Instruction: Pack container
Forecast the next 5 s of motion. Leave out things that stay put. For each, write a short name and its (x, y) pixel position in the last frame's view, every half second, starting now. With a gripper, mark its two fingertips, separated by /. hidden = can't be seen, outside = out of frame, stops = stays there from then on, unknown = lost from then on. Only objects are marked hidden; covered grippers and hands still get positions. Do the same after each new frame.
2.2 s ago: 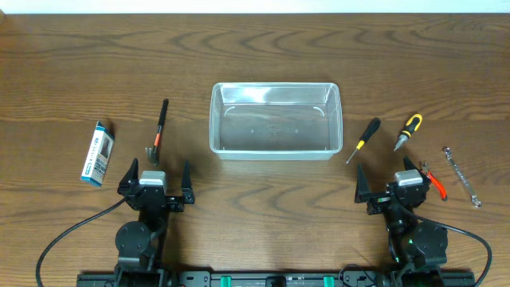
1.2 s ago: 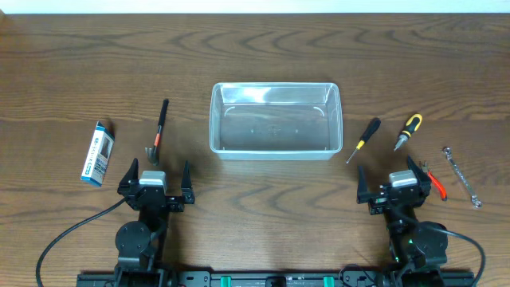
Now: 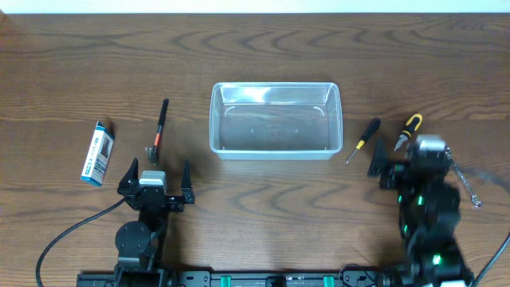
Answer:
robot's right gripper: (379, 135)/(425, 137) (378, 86)/(423, 87) (374, 93)/(413, 103) (390, 120)/(425, 136) (408, 108)/(446, 122) (408, 104)/(445, 116) (402, 114)/(437, 126) (400, 121)/(431, 132) (397, 121)/(428, 133) (396, 122)/(419, 133) (402, 127)/(412, 131)

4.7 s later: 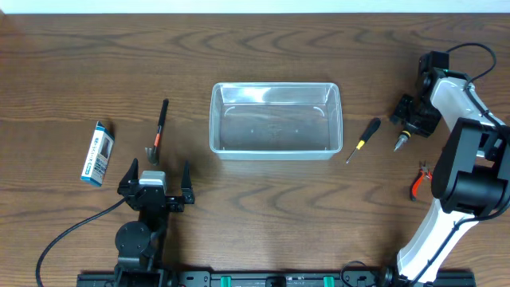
stubby yellow-black screwdriver: (409, 131) (407, 132) (414, 128) (394, 72) (292, 78) (284, 112) (284, 124) (287, 128) (292, 127) stops
robot's right gripper: (398, 123)/(415, 132) (403, 128)/(412, 132) (411, 123)/(420, 126) (386, 63)/(397, 65) (284, 80)/(293, 76) (274, 112)/(283, 108) (278, 120)/(286, 118) (274, 123)/(293, 119) (275, 108)/(297, 104) (362, 57)/(392, 65) (370, 110)/(397, 125)

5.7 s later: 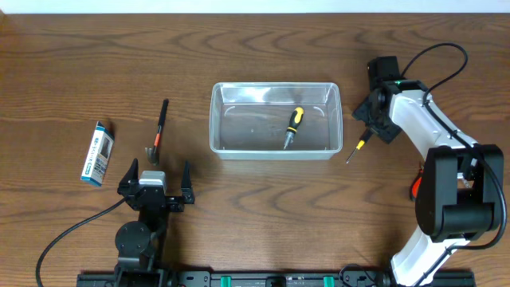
slim black-handled screwdriver: (365, 139) (365, 139) (365, 138) (364, 136) (365, 131) (372, 102) (355, 73) (306, 70) (277, 88) (271, 106) (268, 123)
robot's right gripper: (366, 117)/(385, 133) (364, 123)/(381, 139) (364, 127)/(375, 137) (366, 130)/(369, 133) (368, 128)/(371, 131) (377, 92)/(380, 94) (360, 50)/(365, 51) (295, 58)/(299, 58) (271, 76)/(275, 75) (268, 106)/(272, 105) (261, 114)/(265, 113)

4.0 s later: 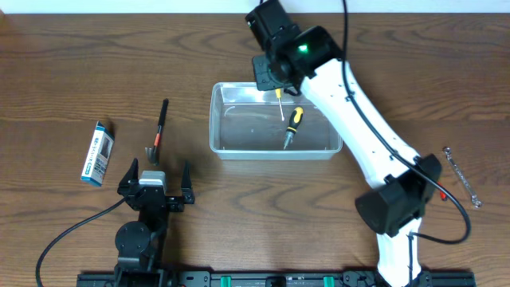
slim black-handled screwdriver: (277, 88) (271, 106) (268, 123) (269, 131) (263, 135) (256, 141) stops
robot's right gripper: (271, 76)/(275, 75) (268, 106)/(272, 105) (261, 114)/(265, 113) (267, 125)/(272, 124) (264, 123)/(284, 120) (293, 80)/(316, 80) (368, 81)/(395, 82) (375, 99)/(402, 98) (395, 78)/(428, 76) (385, 135)/(416, 135) (402, 171)/(429, 179)

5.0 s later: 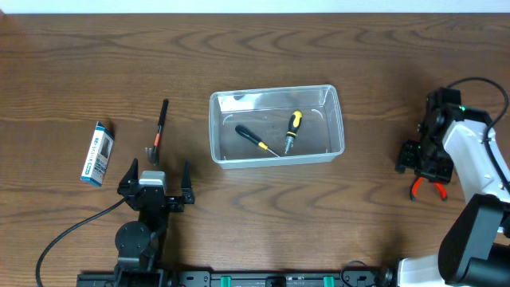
red-handled pliers: (427, 182) (427, 182) (427, 182) (427, 182) (427, 182) (427, 182) (427, 182) (429, 179) (432, 128) (366, 94) (319, 97)
robot's right gripper: (402, 171)/(429, 179) (403, 170)/(428, 179) (415, 174)/(440, 186) (410, 182)/(432, 195) (409, 178)/(431, 190) (412, 179)/(421, 185) (416, 182)/(417, 183) (418, 179)/(419, 180) (421, 126)/(422, 127) (353, 87)/(354, 87) (306, 96)/(307, 96)

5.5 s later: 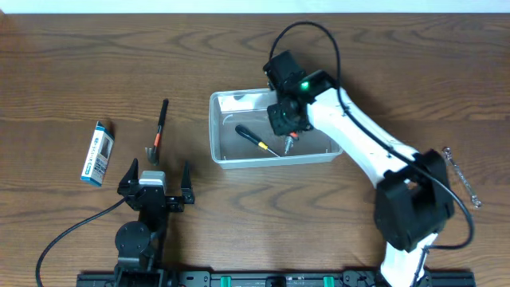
red-handled pliers: (291, 121) (293, 133) (299, 136) stops
robot's right gripper: (285, 124)/(286, 124) (286, 139)/(289, 138) (279, 133)/(295, 128) (332, 92)/(358, 90) (398, 105)/(424, 106) (415, 158)/(441, 162) (437, 177)/(467, 186) (442, 171)/(470, 173) (450, 171)/(478, 171) (450, 175)/(474, 175) (438, 164)/(458, 163)

